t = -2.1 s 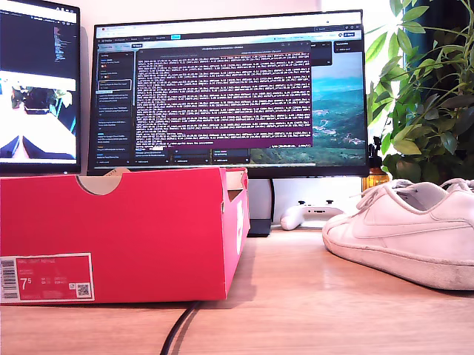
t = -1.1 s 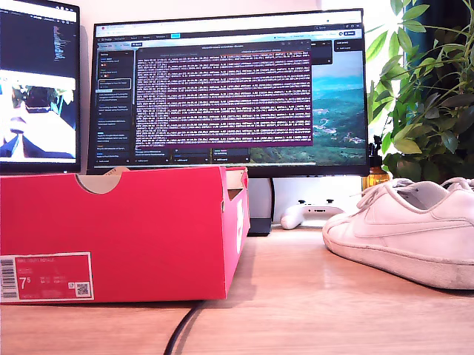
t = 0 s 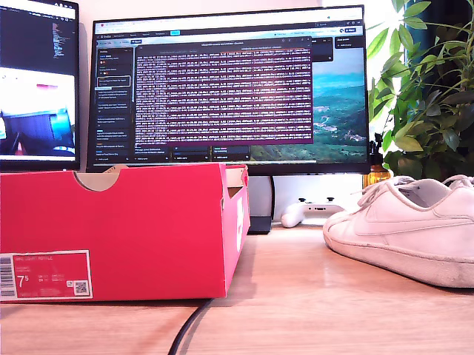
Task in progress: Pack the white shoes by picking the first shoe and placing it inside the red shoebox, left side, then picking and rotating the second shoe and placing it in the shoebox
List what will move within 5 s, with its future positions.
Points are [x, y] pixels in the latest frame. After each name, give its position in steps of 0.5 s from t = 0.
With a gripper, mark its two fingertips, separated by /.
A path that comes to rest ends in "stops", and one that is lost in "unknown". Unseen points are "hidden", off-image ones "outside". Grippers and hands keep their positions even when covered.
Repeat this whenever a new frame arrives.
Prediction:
white sneaker: [409, 234] [409, 234] [409, 234] [409, 234] [409, 234] [408, 234] [396, 217] [373, 174] [290, 112] [205, 67] [179, 127]
right gripper: outside outside [406, 67]/[411, 70] [413, 113]/[425, 118] [397, 185]/[426, 190] [408, 222]/[428, 211] [384, 218]/[397, 206] [338, 169]/[351, 160] [265, 72]/[280, 74] [181, 29]/[196, 36] [155, 94]/[170, 100]

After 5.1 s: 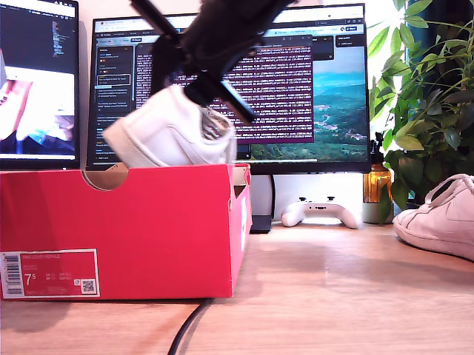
white sneaker: [175, 141] [131, 144] [129, 214] [127, 225] stops
right gripper: [150, 109]/[165, 115] [109, 114]/[125, 120] [100, 182]/[117, 188] [92, 151]/[119, 165] [121, 96]/[155, 111] [251, 106]/[289, 114] [333, 142]/[364, 139] [401, 133]/[424, 126] [470, 115]/[473, 107] outside outside

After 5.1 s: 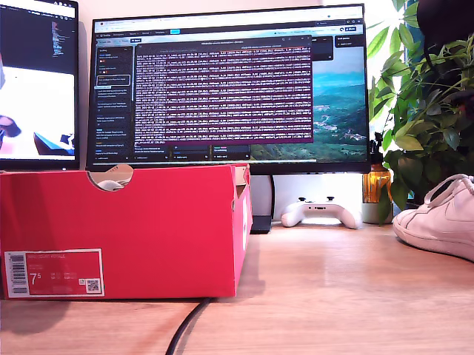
white sneaker: [444, 220] [442, 220] [416, 212] [385, 135] [337, 35] [256, 34] [209, 55] [189, 93] [185, 134] [194, 173] [197, 197]
right gripper: outside outside outside [452, 121]/[463, 118] [363, 33]/[372, 35] [284, 35]/[291, 39] [232, 60]/[239, 65] [216, 93]/[223, 98] [214, 125]/[221, 130] [220, 159]/[228, 162] [220, 163]/[227, 166]

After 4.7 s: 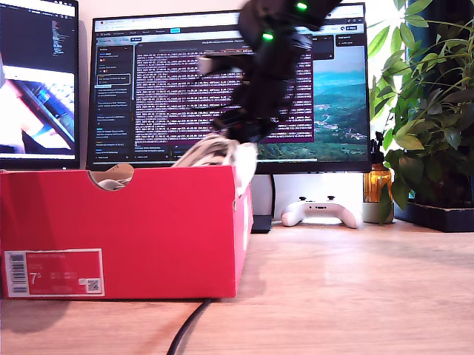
white sneaker: [199, 189] [196, 202] [193, 215] [191, 226] stops
right gripper: [224, 173]/[233, 176] [217, 157]/[224, 159] [210, 140]/[216, 141] [204, 127]/[209, 127] [214, 134]/[219, 134] [235, 138]/[239, 138] [286, 131]/[290, 131] [328, 112]/[332, 112] [368, 118]/[373, 118] outside outside
left gripper: outside outside outside outside outside outside outside [44, 79]/[47, 73] [47, 91]/[50, 85] [34, 84]/[37, 78] outside

